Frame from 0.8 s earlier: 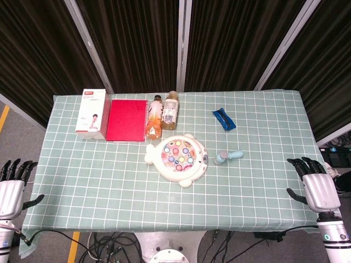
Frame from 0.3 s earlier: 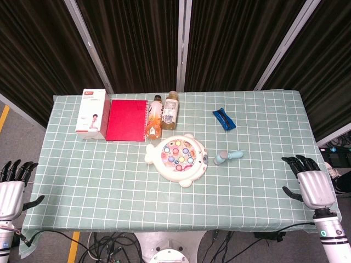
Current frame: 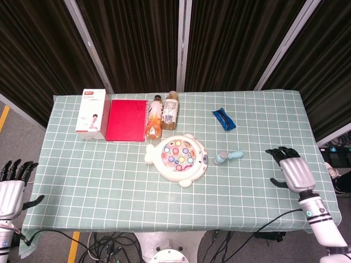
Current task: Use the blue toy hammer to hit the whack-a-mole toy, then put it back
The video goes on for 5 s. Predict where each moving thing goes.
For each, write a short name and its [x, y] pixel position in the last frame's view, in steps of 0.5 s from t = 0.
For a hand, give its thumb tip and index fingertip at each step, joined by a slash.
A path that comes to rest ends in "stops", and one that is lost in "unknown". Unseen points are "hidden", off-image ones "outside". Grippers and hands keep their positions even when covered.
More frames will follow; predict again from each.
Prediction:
light blue toy hammer: [228, 157] [228, 157] [228, 157] [228, 157] [228, 157] [227, 156] [228, 152] [218, 152] [203, 153] [197, 149] [194, 145]
right robot hand: [270, 179]/[265, 151] [245, 166]/[240, 149] [230, 160]/[226, 149] [226, 159]/[223, 150] [225, 159]/[223, 150] [225, 158]/[224, 150] [226, 155]/[225, 147] [217, 154]/[214, 146] [203, 156]/[198, 148] [198, 152]/[193, 144] [194, 148]/[189, 140]

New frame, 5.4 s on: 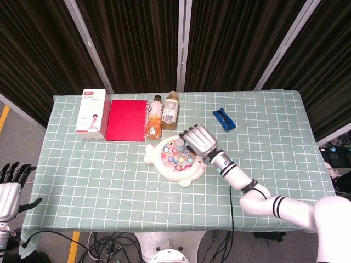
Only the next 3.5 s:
light blue toy hammer: [187, 144] [183, 142] [210, 143] [228, 148] [225, 154] [224, 156] [223, 152] [224, 152]
right robot hand: [187, 147]/[182, 138] [183, 146]/[178, 137] [210, 146]/[207, 138] [227, 151]/[226, 143] [225, 159]/[220, 147] [226, 161]/[218, 146] [224, 157]/[218, 144] [224, 157]/[218, 144]

